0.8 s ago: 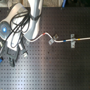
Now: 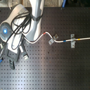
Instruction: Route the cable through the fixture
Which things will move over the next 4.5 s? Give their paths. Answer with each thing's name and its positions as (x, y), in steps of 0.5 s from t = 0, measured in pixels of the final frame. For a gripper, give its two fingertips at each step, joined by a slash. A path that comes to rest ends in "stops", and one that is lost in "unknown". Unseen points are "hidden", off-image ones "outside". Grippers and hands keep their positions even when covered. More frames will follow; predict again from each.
white cable with colored bands: (47, 33) (47, 33) (47, 33) (46, 34) (46, 35) (47, 35) (47, 34) stops
robot's right gripper: (23, 39)/(23, 38) (23, 39)/(23, 38) (21, 39)/(21, 38) (21, 35)/(21, 34) (21, 34)/(21, 33) (23, 37)/(23, 36) (25, 36)/(25, 35) (25, 34)/(25, 33) (25, 36)/(25, 35) (24, 38)/(24, 37)

